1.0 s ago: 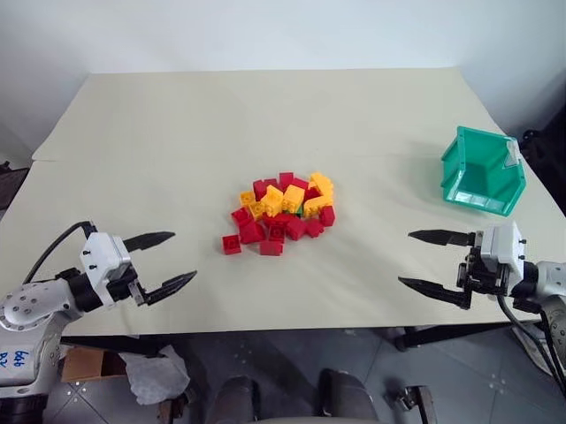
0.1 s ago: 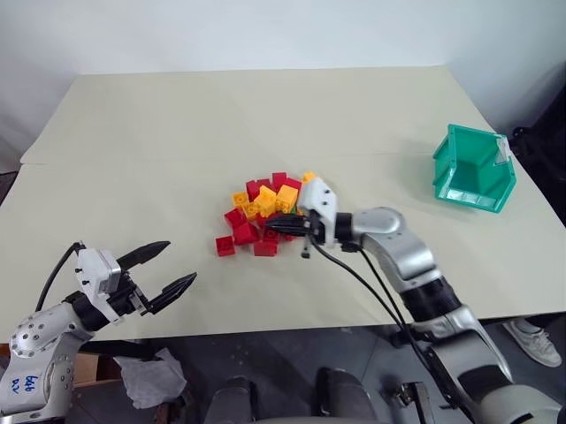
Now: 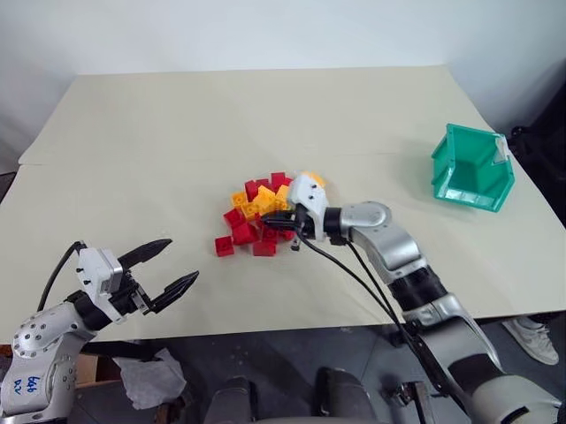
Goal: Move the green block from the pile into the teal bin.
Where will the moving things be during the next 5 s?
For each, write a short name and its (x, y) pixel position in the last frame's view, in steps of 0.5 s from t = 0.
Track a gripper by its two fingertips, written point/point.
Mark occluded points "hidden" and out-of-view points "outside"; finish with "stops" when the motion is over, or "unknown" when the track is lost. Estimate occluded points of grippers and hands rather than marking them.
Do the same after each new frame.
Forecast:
green block: hidden (282, 206) (285, 206) (283, 206) (285, 206) (283, 206) (279, 206) (277, 206) (294, 194) (339, 160) (473, 147)
small red block: (251, 189) (236, 173) (238, 172) (236, 172) (239, 172) (235, 172) stops
yellow block: (264, 200) (259, 187) (261, 190) (259, 190) (262, 190) (259, 190) stops
yellow block: (285, 197) (289, 176) (294, 178) (292, 178) (294, 177) (291, 175) (285, 173) stops
left gripper: (172, 239)/(200, 271) (182, 234)/(210, 266) (187, 229)/(214, 261) (196, 227)/(221, 260) (197, 228)/(221, 260) (196, 227)/(220, 261) (195, 228)/(220, 261) (195, 230)/(220, 261) (200, 226)/(225, 259) (212, 221)/(236, 256) (264, 199)/(285, 243)
right gripper: (260, 216)/(261, 221) (275, 190)/(276, 193) (265, 233)/(267, 237) (371, 224)/(364, 240) (316, 193)/(306, 220) (291, 186)/(280, 216) (282, 187)/(273, 217) (278, 195)/(274, 217) (298, 184)/(294, 203) (350, 148)/(341, 169) (474, 141)/(464, 154)

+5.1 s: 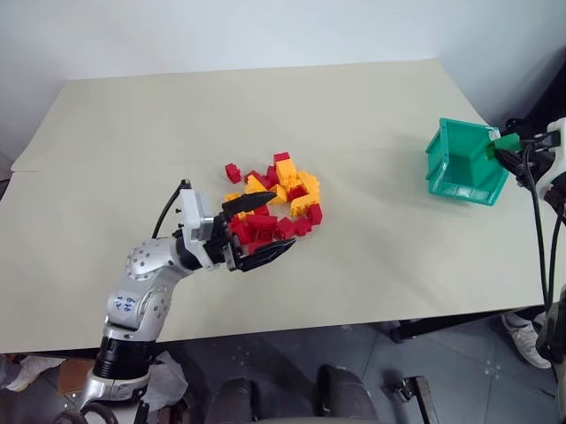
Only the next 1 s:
green block: (504, 146) hidden (473, 165)
left gripper: (277, 193)/(296, 239) (274, 189)/(296, 231) (197, 209)/(225, 240)
right gripper: (502, 141)/(493, 152) (476, 157)/(469, 160) (446, 169)/(425, 199)

